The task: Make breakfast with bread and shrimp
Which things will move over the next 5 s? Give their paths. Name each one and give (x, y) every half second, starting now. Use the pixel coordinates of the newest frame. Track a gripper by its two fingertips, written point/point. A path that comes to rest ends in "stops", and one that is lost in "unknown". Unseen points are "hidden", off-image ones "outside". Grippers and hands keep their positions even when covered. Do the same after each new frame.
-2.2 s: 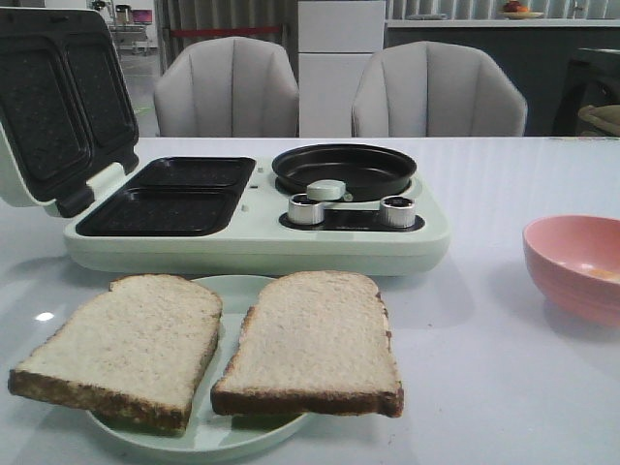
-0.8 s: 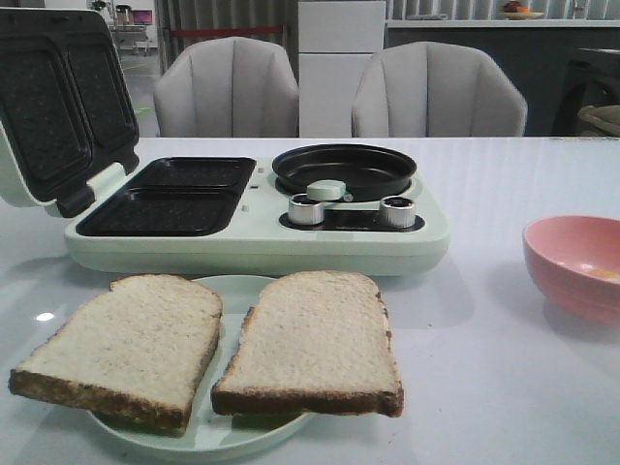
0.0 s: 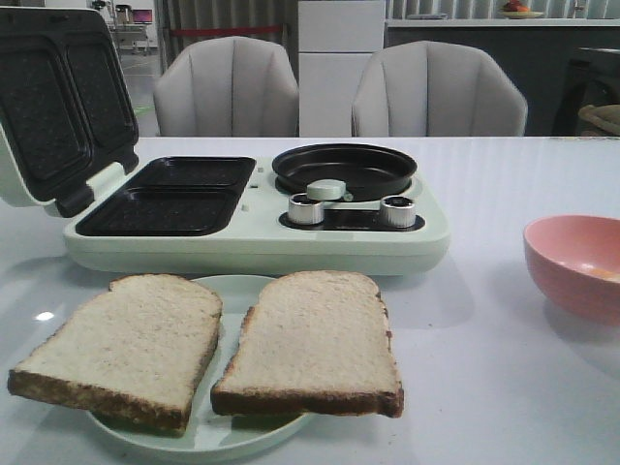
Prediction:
bread slice: (122, 350) (122, 350) (122, 350) (124, 349) (128, 346) (131, 343) (140, 334) (147, 241) (154, 83) (202, 84) (202, 131)
left gripper: outside outside outside outside outside outside (73, 331)/(64, 382) (71, 224)/(66, 266) (76, 44)/(81, 83) (160, 48)/(162, 75) (170, 111)/(169, 131)

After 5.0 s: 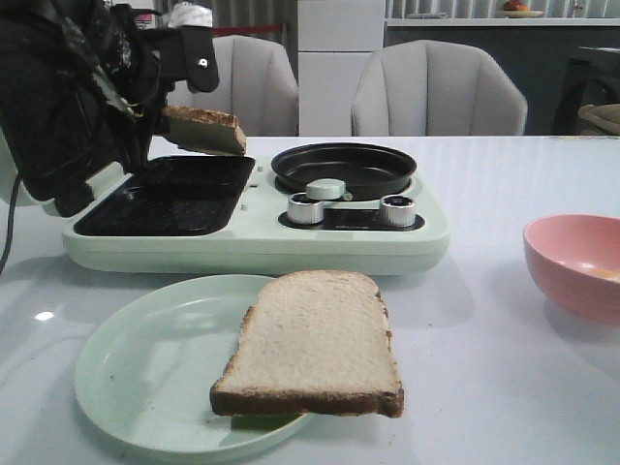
bread slice: (202, 131) (202, 141) (201, 150) (201, 159) stops
bread slice: (311, 345) (311, 345) (311, 345) (311, 345) (311, 345) (311, 345) (311, 345) (311, 345) (309, 347) (285, 327) (228, 265)
left gripper: (170, 110)/(169, 131) (170, 124)/(169, 150) (150, 82)/(158, 128) (130, 39)/(148, 104) outside outside outside outside outside outside outside
right gripper: outside outside outside outside outside outside outside (389, 303)/(476, 338) (338, 345)/(404, 365) (316, 322)/(352, 331) (256, 257)/(289, 267)

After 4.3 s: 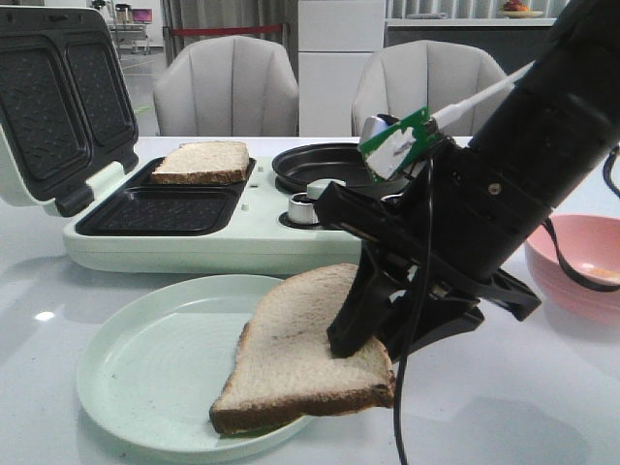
bread slice: (306, 350) (249, 288) (193, 227) (136, 165) (132, 180) (130, 197) (128, 210) stops
right gripper: (338, 347)/(376, 355) (278, 281)/(312, 291) (219, 215)/(249, 228) (159, 150)/(185, 164) (264, 105)/(310, 112) (372, 61)/(439, 61) (458, 25)/(542, 19) outside outside outside outside

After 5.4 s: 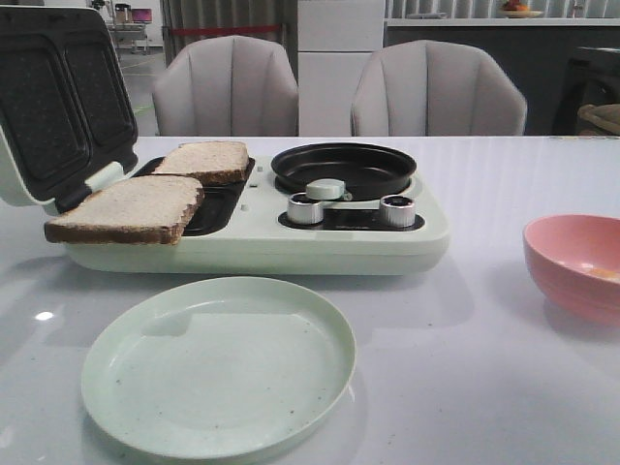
mint green sandwich maker lid: (58, 107) (113, 109) (145, 144) (165, 167) stops
pink bowl: (587, 268) (587, 268) (587, 268) (587, 268) (587, 268) (587, 268) (586, 260) (583, 245) (580, 231) (532, 115) (423, 20)
orange shrimp: (601, 278) (601, 278) (601, 278) (601, 278) (601, 278) (601, 278) (598, 269) (594, 255) (589, 240) (523, 136) (416, 55)
orange shrimp: hidden hidden hidden hidden hidden hidden hidden hidden (604, 240) (545, 140) (437, 55)

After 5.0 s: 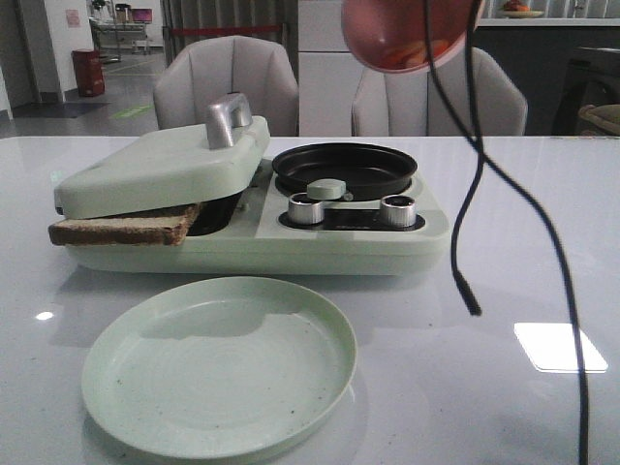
pink bowl: (412, 19) (356, 53) (344, 83) (340, 40) (343, 29) (359, 36) (378, 17) (537, 37) (601, 222) (584, 267) (579, 273)
orange shrimp: (407, 54) (350, 98) (341, 128) (331, 85) (334, 73) (333, 142) (320, 182) stops
orange shrimp: (427, 54) (369, 103) (360, 134) (351, 93) (354, 81) (377, 148) (385, 177) stops
right gripper: outside (325, 67)/(311, 45) (312, 107)/(300, 84) (304, 57)/(293, 35) (306, 43)/(295, 20) (324, 51)/(312, 29) (338, 15)/(327, 2) outside outside outside outside

